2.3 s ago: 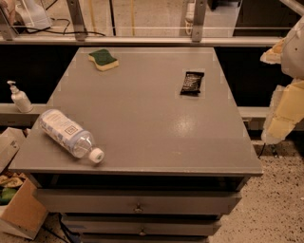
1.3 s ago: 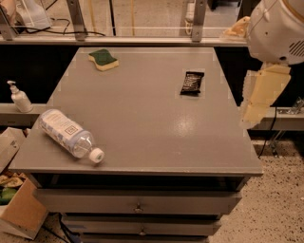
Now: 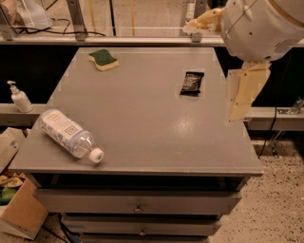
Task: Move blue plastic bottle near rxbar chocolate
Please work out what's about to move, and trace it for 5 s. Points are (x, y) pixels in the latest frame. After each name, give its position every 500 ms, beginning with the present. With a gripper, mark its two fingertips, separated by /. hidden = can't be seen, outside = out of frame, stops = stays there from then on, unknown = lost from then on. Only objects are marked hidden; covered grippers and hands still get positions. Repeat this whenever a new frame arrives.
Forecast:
robot gripper: (183, 29)/(232, 121) (155, 28)/(212, 120) (116, 46)/(185, 126) (92, 63)/(170, 130) (90, 58)/(171, 127) (81, 56)/(168, 118) (68, 66)/(159, 113) (60, 92)/(145, 117) (55, 118)/(135, 121) (44, 134)/(122, 123) (45, 146)/(107, 131)

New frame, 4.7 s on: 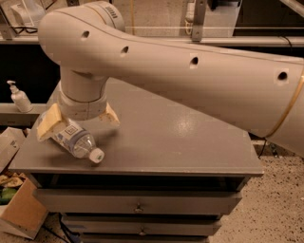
clear plastic bottle with blue label: (68, 135) (70, 135) (73, 136) (75, 126) (76, 117) (83, 104) (90, 97) (101, 94) (113, 92) (134, 88) (152, 87)
robot gripper: (40, 140)/(118, 124) (48, 146)/(104, 131) (59, 147)/(95, 131) (61, 136)/(95, 124) (62, 125)/(96, 117) (69, 109)/(102, 106) (74, 101)/(107, 102) (85, 97)/(119, 99) (97, 93)/(130, 97) (118, 86)/(150, 95) (136, 82)/(167, 95)

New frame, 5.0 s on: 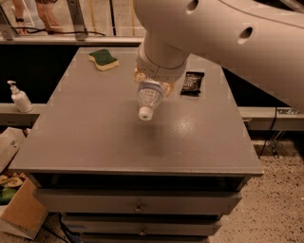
clear plastic bottle with blue label: (152, 87) (156, 88) (166, 89) (183, 90) (200, 92) (212, 93) (211, 92) (211, 93) (211, 93) (210, 92) (208, 92)
robot gripper: (136, 82)/(167, 95) (140, 82)/(170, 96) (152, 82)/(180, 97) (169, 84)/(196, 99) (186, 86)/(212, 100) (198, 87)/(223, 101) (198, 87)/(222, 101) (198, 89)/(222, 102) (197, 89)/(222, 102) (195, 90)/(220, 102) (188, 83)/(229, 104)

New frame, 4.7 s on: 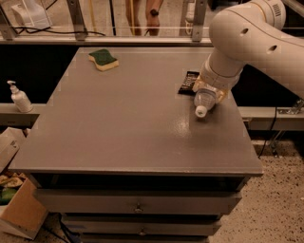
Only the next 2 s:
robot gripper: (194, 90)/(219, 102) (185, 80)/(234, 106) (186, 74)/(242, 108) (197, 68)/(251, 110) (216, 57)/(264, 114)

